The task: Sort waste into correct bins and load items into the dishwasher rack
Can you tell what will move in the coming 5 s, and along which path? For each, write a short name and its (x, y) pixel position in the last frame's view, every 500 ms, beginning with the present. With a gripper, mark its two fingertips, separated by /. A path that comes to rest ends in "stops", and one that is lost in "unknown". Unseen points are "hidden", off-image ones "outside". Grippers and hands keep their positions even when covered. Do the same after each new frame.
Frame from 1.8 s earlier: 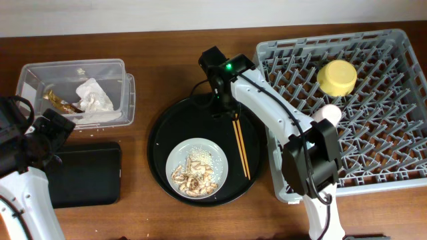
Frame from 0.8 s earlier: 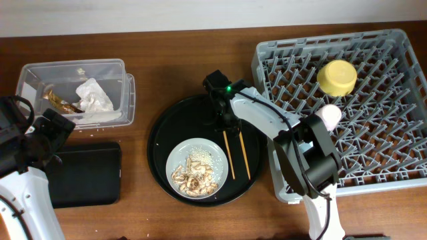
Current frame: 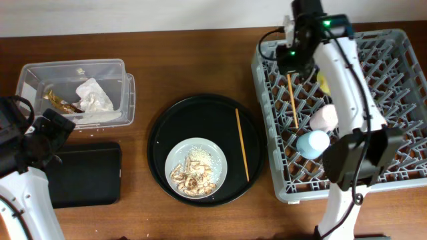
wooden chopstick: (291, 91) (272, 107) stops
wooden chopstick: (242, 145) (242, 145) (241, 145) (241, 145) (247, 137) (278, 87) (274, 98) (272, 104) stops
robot's left gripper: (40, 157)/(63, 123) (40, 157)/(63, 123) (40, 157)/(63, 123) (40, 157)/(63, 123) (40, 157)/(63, 123) (40, 157)/(63, 123) (40, 157)/(63, 123) (40, 157)/(63, 123) (40, 157)/(63, 123) (40, 157)/(63, 123) (83, 149)/(100, 119)
robot's right gripper: (285, 68)/(285, 68) (268, 74)/(286, 73) (243, 97)/(264, 93) (235, 136)/(242, 134) (246, 141)/(246, 141) (284, 65)/(285, 65) (272, 85)/(285, 85) (302, 123)/(318, 125) (374, 147)/(409, 176) stops

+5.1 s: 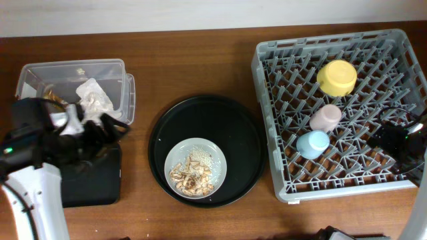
small grey plate: (195, 168) (195, 168) (195, 168) (194, 169) (191, 168) (170, 166) (103, 159) (78, 155) (79, 152) (82, 155) (94, 155)
food scraps (peanut shells and rice): (193, 174) (193, 174) (193, 174) (192, 174) (189, 174) (169, 172) (105, 166) (79, 171) (77, 175) (80, 178) (81, 177)
robot's left gripper: (107, 151)/(129, 127) (186, 156)/(219, 159) (219, 169)/(241, 171) (215, 170)/(228, 170) (219, 170)/(220, 170) (207, 165)/(207, 165) (130, 133)/(130, 133) (92, 127)/(92, 127) (77, 123)/(77, 123) (68, 136)/(68, 136) (51, 148)/(51, 148)

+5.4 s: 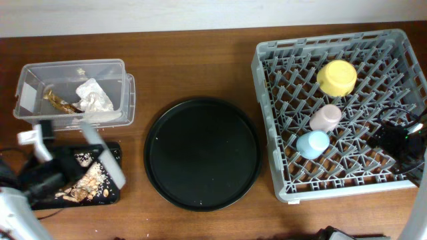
small grey plate: (103, 155) (157, 153) (184, 155) (200, 157) (200, 157) (200, 157) (200, 157) (203, 157) (207, 158) (279, 78) (293, 63)
robot's left gripper: (98, 146)/(98, 146) (175, 146)/(175, 146) (226, 154)/(226, 154) (167, 125)/(198, 121) (34, 170)/(68, 134) stops
robot's right gripper: (373, 147)/(407, 175) (373, 148)/(407, 176) (373, 148)/(407, 176) (373, 148)/(407, 176) (367, 144)/(400, 172) (273, 129)/(299, 134) (223, 153)/(247, 153) (224, 155)/(238, 155) (239, 158)/(239, 158) (328, 80)/(328, 80) (314, 80)/(314, 80)

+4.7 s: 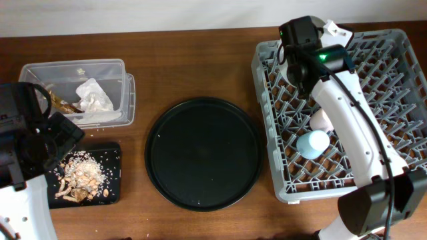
small grey plate: (303, 51) (291, 67) (287, 75) (287, 75) (282, 76) stops
robot's left gripper: (34, 170)/(68, 134) (34, 170)/(68, 134) (34, 170)/(68, 134) (34, 170)/(68, 134) (34, 171)/(68, 134) (34, 170)/(68, 134) (34, 170)/(68, 134) (34, 170)/(68, 134) (34, 170)/(68, 134) (34, 170)/(68, 134) (39, 178)/(73, 142)
robot's right gripper: (332, 68)/(332, 68) (305, 81)/(306, 82) (312, 77)/(325, 82) (310, 68)/(310, 68) (316, 92)/(323, 94) (309, 175)/(346, 174) (305, 171)/(341, 168) (284, 155)/(315, 146) (291, 148)/(325, 141) stops

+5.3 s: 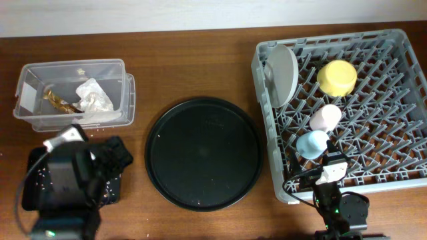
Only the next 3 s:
robot's left gripper: (84, 157)/(117, 135) (125, 153)/(156, 152) (118, 151)/(154, 154) (109, 153)/(146, 152) stops

